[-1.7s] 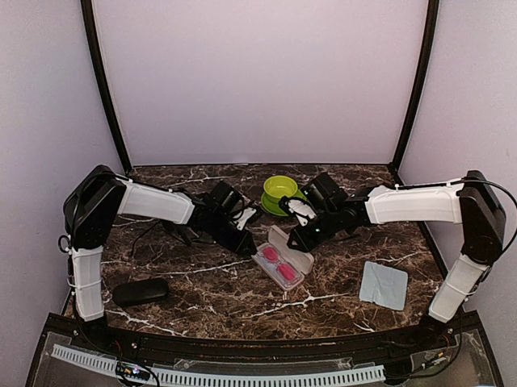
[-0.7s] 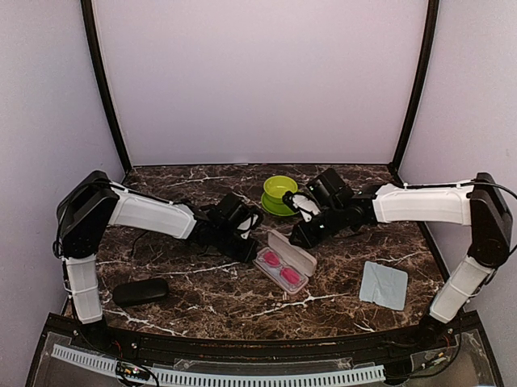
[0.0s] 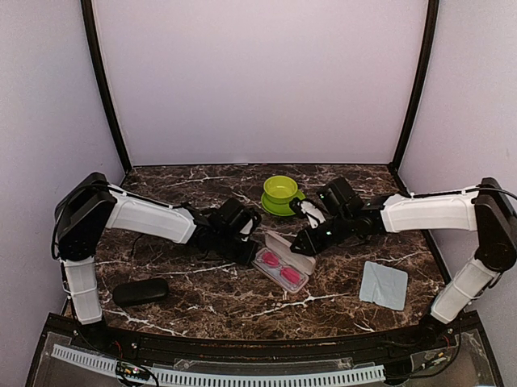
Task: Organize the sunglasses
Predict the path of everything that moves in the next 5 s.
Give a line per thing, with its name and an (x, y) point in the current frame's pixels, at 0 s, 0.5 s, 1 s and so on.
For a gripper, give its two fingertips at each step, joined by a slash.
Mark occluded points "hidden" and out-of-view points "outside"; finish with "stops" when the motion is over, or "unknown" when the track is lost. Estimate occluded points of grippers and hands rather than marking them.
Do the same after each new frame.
pink glasses case: (284, 262) (282, 263) (280, 264) (277, 266) (276, 268) stops
robot's left gripper: (253, 258)/(253, 258) (251, 258)/(252, 258) (249, 258)/(250, 258) (246, 258)/(246, 258) (246, 258)/(246, 258) (246, 259)/(247, 259) (240, 258)/(248, 259) (233, 261)/(244, 263) (222, 264)/(235, 268) (218, 259)/(235, 264) (219, 257)/(236, 262)
robot's right gripper: (291, 249)/(297, 247) (289, 251)/(294, 249) (284, 254)/(289, 252) (277, 258)/(281, 255) (268, 269)/(275, 265) (272, 271)/(290, 261) (278, 274)/(289, 267) (279, 273)/(289, 267) (276, 280)/(293, 270) (277, 281)/(299, 264) (278, 285)/(298, 268)

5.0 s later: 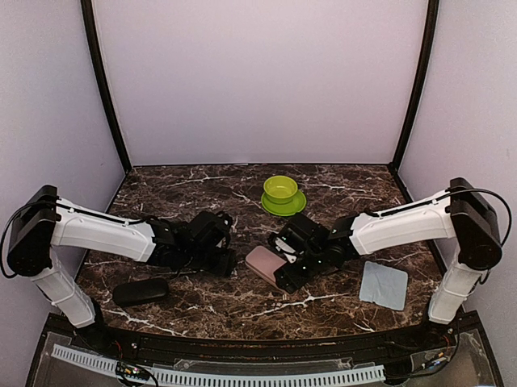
pink glasses case: (274, 269) (274, 269) (275, 269) (281, 262) (287, 234) stops
robot's left gripper: (219, 257)/(236, 262) (219, 257)/(236, 262) (219, 258)/(237, 263) (218, 256)/(235, 262) (212, 246)/(230, 249) (211, 243)/(229, 247) (212, 244)/(229, 247) (212, 244)/(229, 248) (208, 238)/(225, 241) (183, 224)/(202, 225) (164, 225)/(180, 223)
robot's right gripper: (278, 285)/(298, 269) (274, 286)/(297, 266) (272, 285)/(290, 267) (280, 275)/(296, 258) (289, 246)/(300, 229) (288, 250)/(300, 228) (280, 229)/(295, 209) (280, 235)/(295, 218) (279, 235)/(296, 217) (282, 211)/(304, 195) (296, 204)/(321, 193)

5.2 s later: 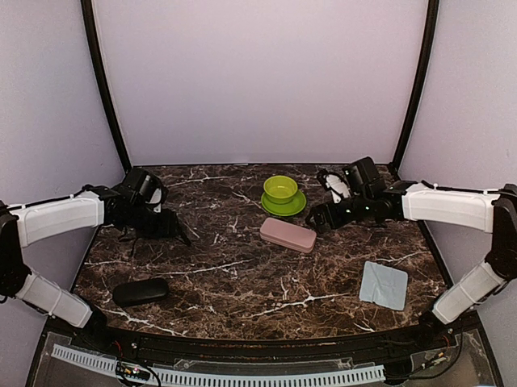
black glasses case: (141, 292) (141, 292) (141, 292) (141, 291) (149, 293) (167, 299) (178, 303) (179, 303) (179, 303) (183, 304) (196, 305)
robot's left gripper: (166, 233)/(182, 232) (150, 271)/(175, 272) (122, 279)/(147, 271) (112, 279)/(135, 264) (122, 292)/(144, 276) (156, 291)/(182, 281) (192, 277)/(221, 275) (165, 283)/(195, 281) (146, 275)/(171, 262) (146, 261)/(168, 246) (155, 250)/(176, 241)
robot's right gripper: (306, 221)/(332, 210) (304, 230)/(329, 221) (297, 235)/(319, 226) (293, 235)/(313, 225) (295, 241)/(314, 229) (295, 240)/(315, 230) (291, 243)/(312, 234) (272, 261)/(292, 248) (210, 312)/(222, 285) (196, 319)/(200, 292) (217, 315)/(218, 295)

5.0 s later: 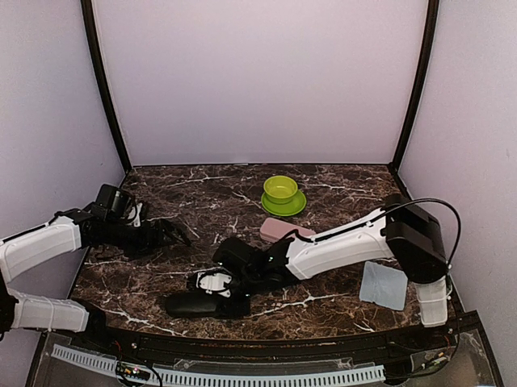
black glasses case: (196, 305) (226, 274) (243, 282) (244, 279) (246, 277) (248, 274) (249, 267) (250, 250) (253, 230) (255, 223) (255, 224)
robot's left gripper: (155, 250)/(176, 241) (192, 235)/(205, 239) (225, 244)/(230, 263) (239, 269)/(241, 289) (243, 270)/(245, 285) (246, 267)/(248, 280) (245, 263)/(250, 274) (237, 247)/(249, 253) (245, 233)/(255, 231) (249, 228)/(256, 224) (251, 230)/(256, 227)
robot's right gripper: (217, 315)/(218, 295) (255, 287)/(256, 269) (271, 292)/(270, 276) (272, 288)/(271, 273) (272, 287)/(271, 272) (275, 284)/(274, 268) (275, 278)/(279, 255) (271, 251)/(283, 237) (262, 232)/(271, 215) (263, 225)/(271, 205) (266, 218)/(269, 209)

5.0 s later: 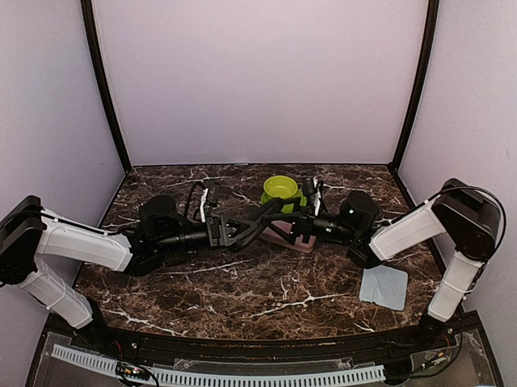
black glasses case: (255, 224) (256, 226) (255, 226) (254, 211) (254, 192) (257, 193) (258, 192) (258, 192) (259, 195) (262, 201) (262, 203)
robot's left gripper: (250, 229)/(256, 226) (251, 233)/(256, 231) (250, 231)/(255, 228) (244, 211)/(251, 207) (250, 198)/(255, 194) (252, 198)/(255, 192) (254, 198)/(256, 192) (256, 199)/(257, 193) (255, 200)/(256, 194) (256, 208)/(257, 202) (256, 210)/(257, 204)
robot's right gripper: (265, 220)/(269, 207) (268, 212)/(266, 223) (267, 224)/(267, 232) (267, 195)/(277, 196) (263, 195)/(271, 196) (263, 191)/(265, 192) (263, 190)/(265, 192) (264, 191)/(265, 193) (265, 193)/(265, 194) (269, 204)/(269, 203) (268, 205)/(269, 206)

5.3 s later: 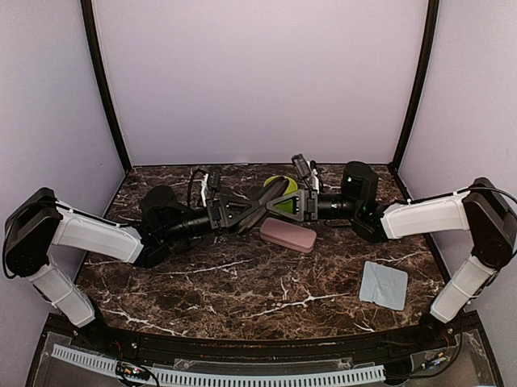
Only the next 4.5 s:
black glasses case: (261, 205) (259, 206) (257, 207) (256, 208) (255, 209) (253, 212) (253, 216) (255, 223) (258, 229) (263, 237)
robot's left gripper: (256, 211)/(258, 205) (255, 213)/(257, 206) (253, 213)/(256, 207) (252, 213)/(255, 206) (250, 215)/(254, 208) (249, 216)/(253, 209) (247, 222)/(254, 217) (246, 225)/(256, 228) (247, 227)/(258, 232) (254, 235)/(265, 244)
robot's right gripper: (268, 206)/(269, 207) (267, 206)/(271, 207) (267, 209)/(272, 210) (266, 209)/(272, 210) (267, 212)/(275, 214) (266, 213)/(276, 215) (265, 218)/(275, 221) (264, 226)/(271, 233) (268, 234)/(273, 244) (269, 228)/(273, 241)

